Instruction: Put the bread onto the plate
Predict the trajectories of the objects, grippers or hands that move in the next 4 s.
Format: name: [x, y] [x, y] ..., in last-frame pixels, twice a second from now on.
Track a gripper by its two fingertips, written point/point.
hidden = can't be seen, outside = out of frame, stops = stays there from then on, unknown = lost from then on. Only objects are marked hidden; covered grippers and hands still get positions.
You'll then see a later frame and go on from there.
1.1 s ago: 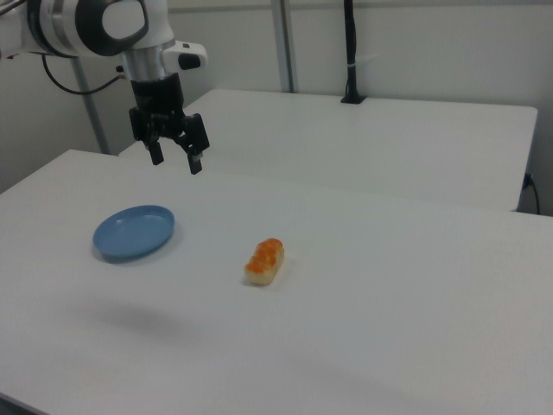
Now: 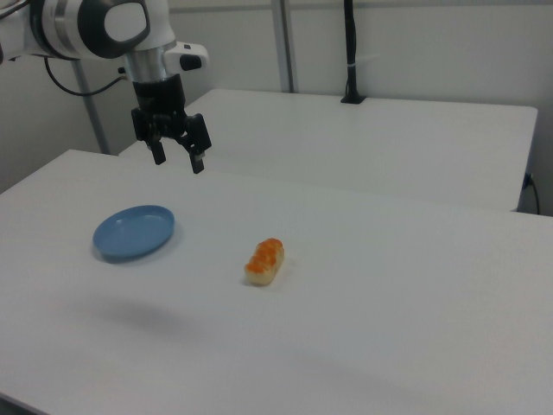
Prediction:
orange-topped bread roll: [264, 262] [264, 262] [264, 262] [265, 254] [266, 239] [227, 231] [176, 225] [134, 222] [139, 231]
gripper: [200, 170]/[165, 163] [231, 179]/[198, 173] [269, 226]/[236, 222] [280, 256]/[250, 255] [276, 247]/[264, 247] [236, 192]/[223, 193] [151, 194]/[139, 193] [143, 225]/[129, 224] [145, 217]/[117, 214]

